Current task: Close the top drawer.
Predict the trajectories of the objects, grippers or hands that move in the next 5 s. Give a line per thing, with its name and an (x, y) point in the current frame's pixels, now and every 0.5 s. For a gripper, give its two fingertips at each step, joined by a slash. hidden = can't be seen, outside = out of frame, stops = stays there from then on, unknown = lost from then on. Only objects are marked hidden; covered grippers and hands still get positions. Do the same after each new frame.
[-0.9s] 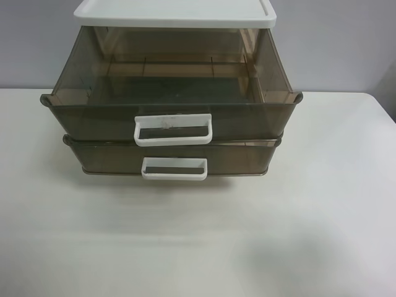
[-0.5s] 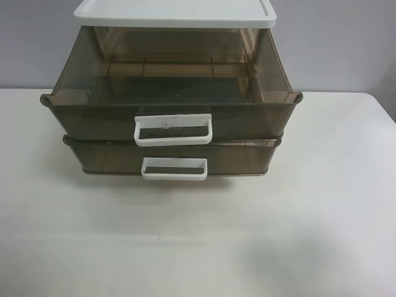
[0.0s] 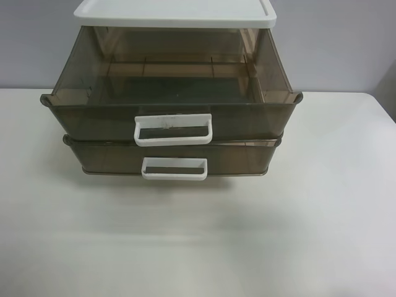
translucent brown drawer with white handle: (173, 88) (173, 88) (173, 88) (173, 88) (173, 88) (173, 88) (173, 79) (175, 65) (176, 55) (176, 49) (176, 49)
black robot gripper: outside outside (216, 273)/(189, 253) (155, 257)/(155, 242) (139, 231)/(143, 218) (138, 243)/(142, 229) (146, 217)/(151, 205) (155, 172)/(160, 163) (158, 137)/(163, 129) (149, 112)/(154, 105) (155, 109)/(160, 102)

